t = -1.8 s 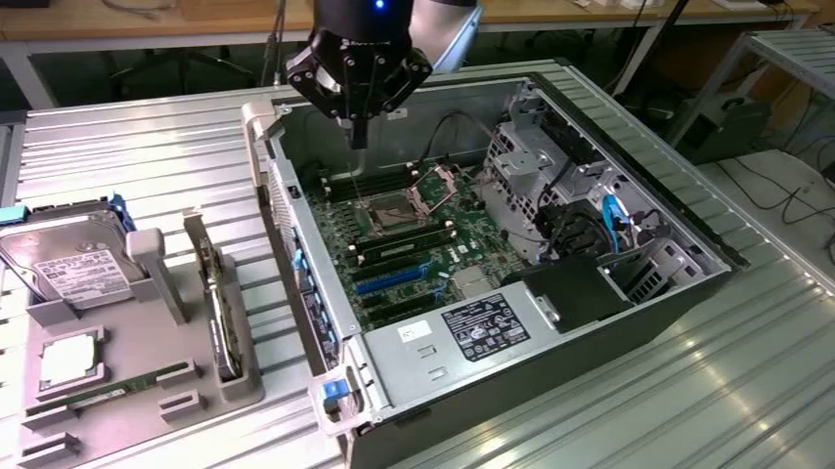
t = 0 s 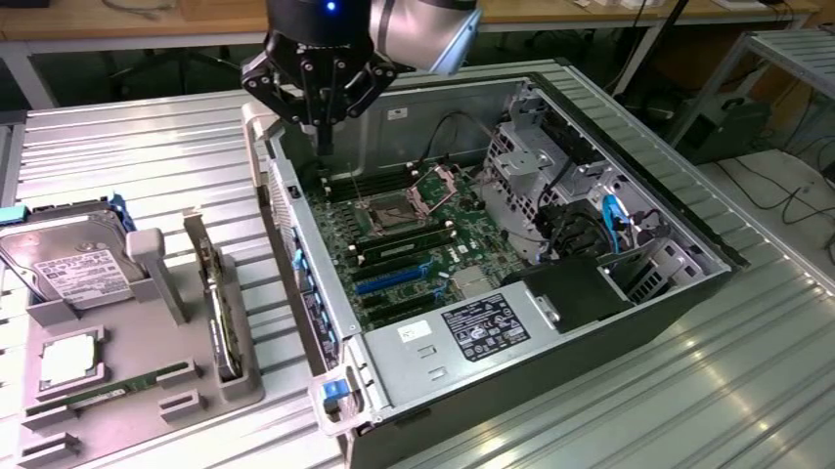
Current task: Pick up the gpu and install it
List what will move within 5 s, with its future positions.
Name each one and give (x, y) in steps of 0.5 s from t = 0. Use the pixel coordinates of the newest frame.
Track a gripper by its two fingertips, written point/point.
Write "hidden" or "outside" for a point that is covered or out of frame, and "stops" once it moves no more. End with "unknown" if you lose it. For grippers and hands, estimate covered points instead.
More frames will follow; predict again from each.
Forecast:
gripper: (323, 146)/(323, 147) (313, 148)/(312, 148) (305, 150)/(305, 150) (297, 151)/(297, 151) (290, 153)/(290, 153) (282, 154)/(282, 154) (272, 156)/(271, 156) (262, 158)/(261, 158) (247, 163)/(246, 163) (241, 169)/(240, 169) (234, 175)/(234, 175)

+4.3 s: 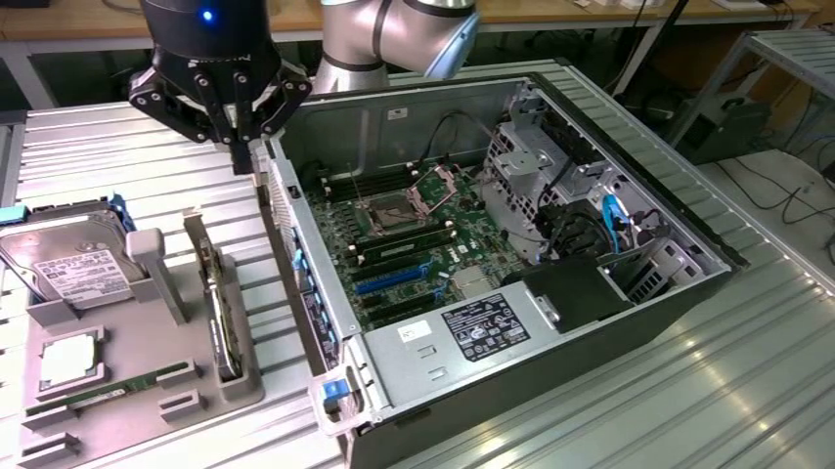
gripper: (243, 167)/(242, 167) (237, 173)/(237, 173) (228, 178)/(228, 178) (213, 182)/(212, 182) (194, 187)/(193, 187) (183, 194)/(183, 194) (173, 202)/(172, 202) (171, 203)/(170, 203) (171, 203)/(170, 203) (171, 203)/(170, 203) (186, 200)/(154, 206)

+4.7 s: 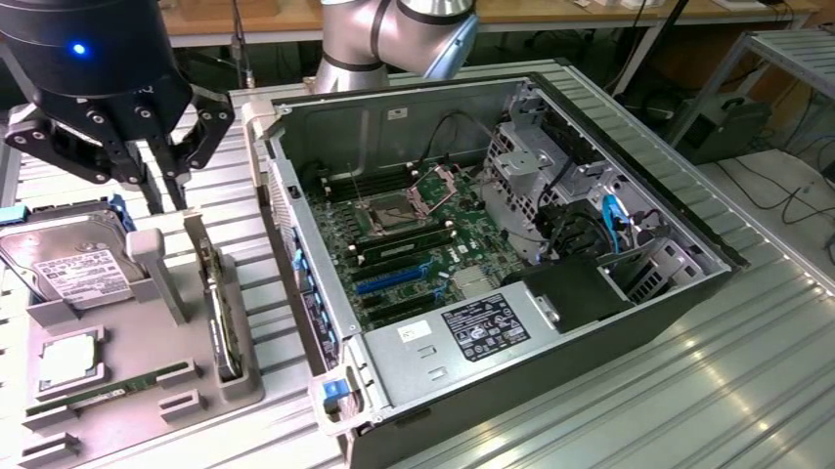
gripper: (174, 202)/(167, 204) (194, 197)/(145, 207) (200, 203)/(141, 215) (207, 229)/(148, 243) (211, 242)/(153, 256) (213, 250)/(157, 264) (216, 257)/(160, 271) (218, 263)/(164, 277) (220, 269)/(167, 283) (222, 273)/(170, 288) (224, 277)/(172, 292)

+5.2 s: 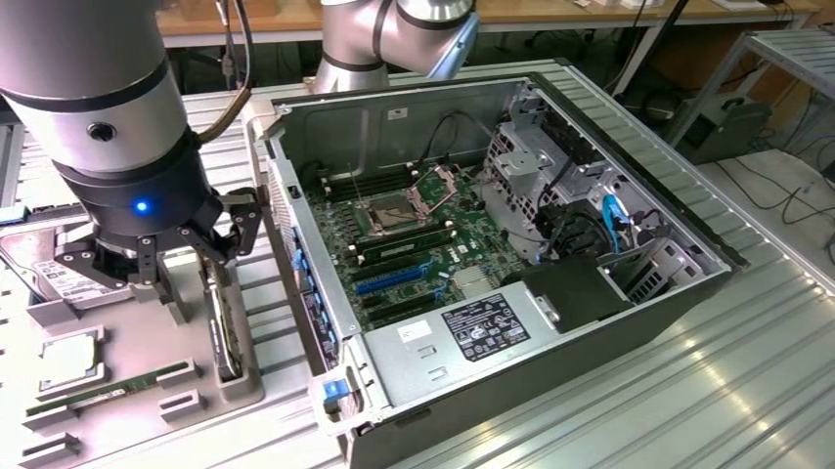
gripper: (224, 279)/(173, 293) (226, 283)/(176, 298) (228, 290)/(180, 304) (230, 294)/(182, 308) (231, 295)/(184, 309) (232, 296)/(186, 310) (234, 301)/(189, 315) (235, 302)/(191, 316) (236, 305)/(193, 319) stops

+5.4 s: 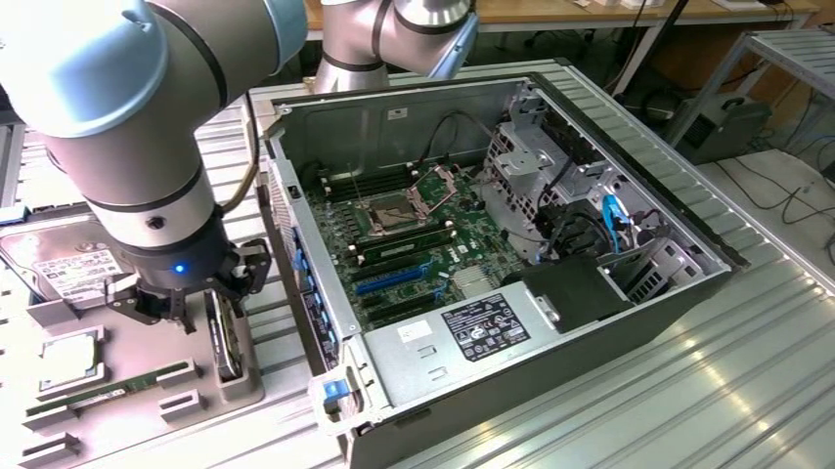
gripper: (238, 308)/(196, 321) (236, 309)/(206, 319) (237, 309)/(208, 318) (239, 309)/(211, 318) (239, 310)/(211, 319) (240, 313)/(212, 322) stops

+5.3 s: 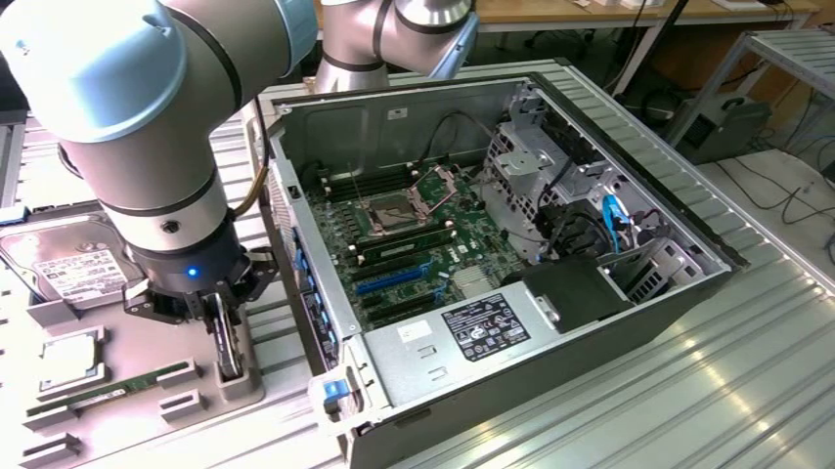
graphics card: (218, 304) (217, 302) (217, 300) (213, 291) (209, 281) (205, 271) (202, 264) (200, 258) (198, 252) (196, 247) (194, 242)
gripper: (235, 315)/(218, 321) (235, 315)/(218, 321) (235, 312)/(217, 318) (231, 302)/(212, 308) (227, 291)/(207, 297) (223, 279)/(203, 285) (222, 273)/(201, 278) (220, 266)/(198, 272) (217, 259)/(195, 265) (215, 255)/(193, 261) (214, 251)/(192, 257)

